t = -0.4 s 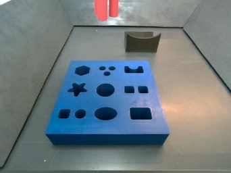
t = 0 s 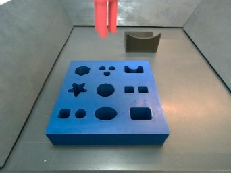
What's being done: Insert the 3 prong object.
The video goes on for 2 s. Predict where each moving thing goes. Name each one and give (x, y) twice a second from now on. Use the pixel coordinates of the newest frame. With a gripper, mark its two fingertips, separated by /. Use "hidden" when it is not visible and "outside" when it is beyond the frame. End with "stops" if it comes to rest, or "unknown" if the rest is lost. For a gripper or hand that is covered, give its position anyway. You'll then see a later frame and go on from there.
red three-prong peg: (106, 8) (108, 25) (108, 43) (108, 48) (108, 53)
robot gripper: outside (94, 22)/(124, 22) (96, 43)/(122, 41) (97, 49)/(122, 47) (97, 55)/(121, 52)

